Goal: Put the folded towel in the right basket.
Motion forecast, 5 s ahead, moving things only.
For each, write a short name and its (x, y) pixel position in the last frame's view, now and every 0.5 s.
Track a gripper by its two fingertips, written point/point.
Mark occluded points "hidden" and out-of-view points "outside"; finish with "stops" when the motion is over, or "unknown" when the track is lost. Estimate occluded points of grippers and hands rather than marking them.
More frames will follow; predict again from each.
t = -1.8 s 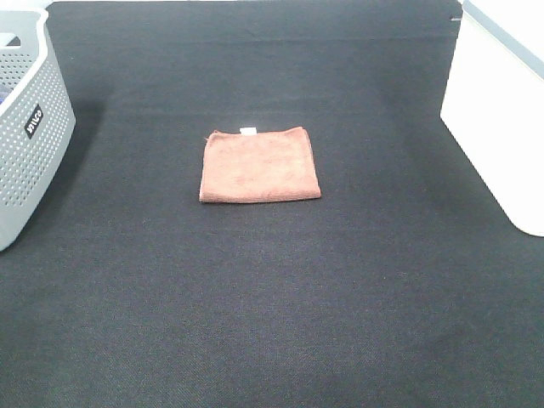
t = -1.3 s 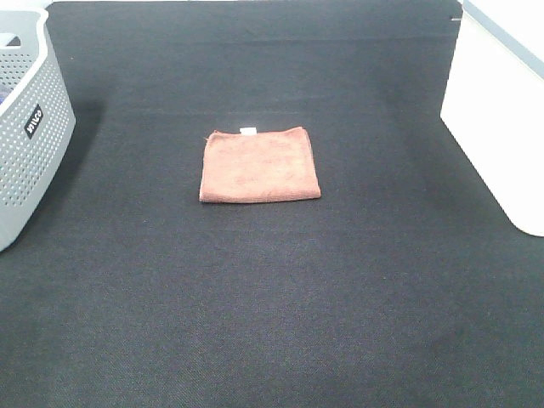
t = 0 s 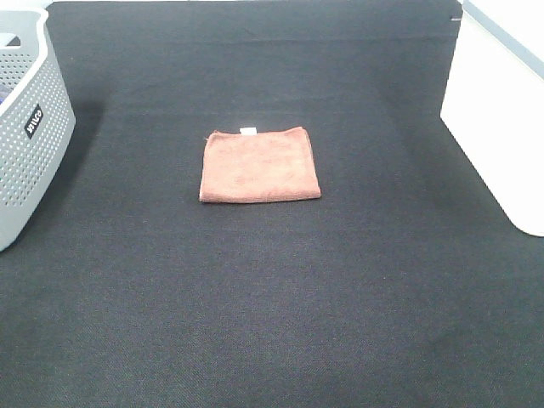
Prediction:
black robot gripper: outside outside outside outside outside outside (446, 39)/(500, 49) (328, 107)/(373, 114) (297, 137)/(341, 147) (280, 157)/(323, 168) (279, 164)/(317, 172)

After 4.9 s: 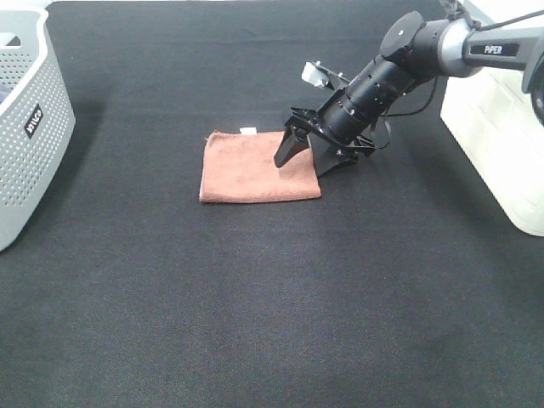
folded orange towel: (259, 167) (262, 163) (265, 160) (317, 104) (400, 54) (489, 13) (541, 32) hidden hidden hidden hidden
black robot gripper: (278, 166)/(319, 174) (285, 151)/(309, 156) (291, 137)/(300, 137) (328, 66)/(334, 65) outside outside outside outside outside outside outside

